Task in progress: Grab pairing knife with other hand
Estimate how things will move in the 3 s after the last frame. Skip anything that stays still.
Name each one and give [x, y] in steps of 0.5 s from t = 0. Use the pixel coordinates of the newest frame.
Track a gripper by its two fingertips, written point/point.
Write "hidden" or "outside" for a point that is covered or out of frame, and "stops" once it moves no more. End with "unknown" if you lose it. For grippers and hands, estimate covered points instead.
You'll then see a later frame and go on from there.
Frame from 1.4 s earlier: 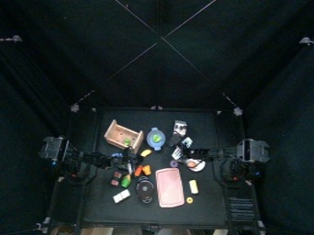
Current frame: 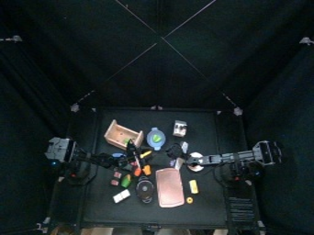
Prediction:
black paring knife: [168, 150] [168, 149] [168, 148] [166, 145] [165, 143] stops
left gripper: [151, 149]/[153, 157] [152, 153]/[154, 161] [156, 157]/[158, 166] [162, 152]/[166, 160] [165, 147]/[170, 154] [166, 145]/[169, 149] [167, 144]/[169, 147]
right gripper: [167, 152]/[168, 150] [166, 152]/[167, 149] [166, 150]/[167, 148] [165, 146]/[166, 144] [164, 144]/[166, 142] stops

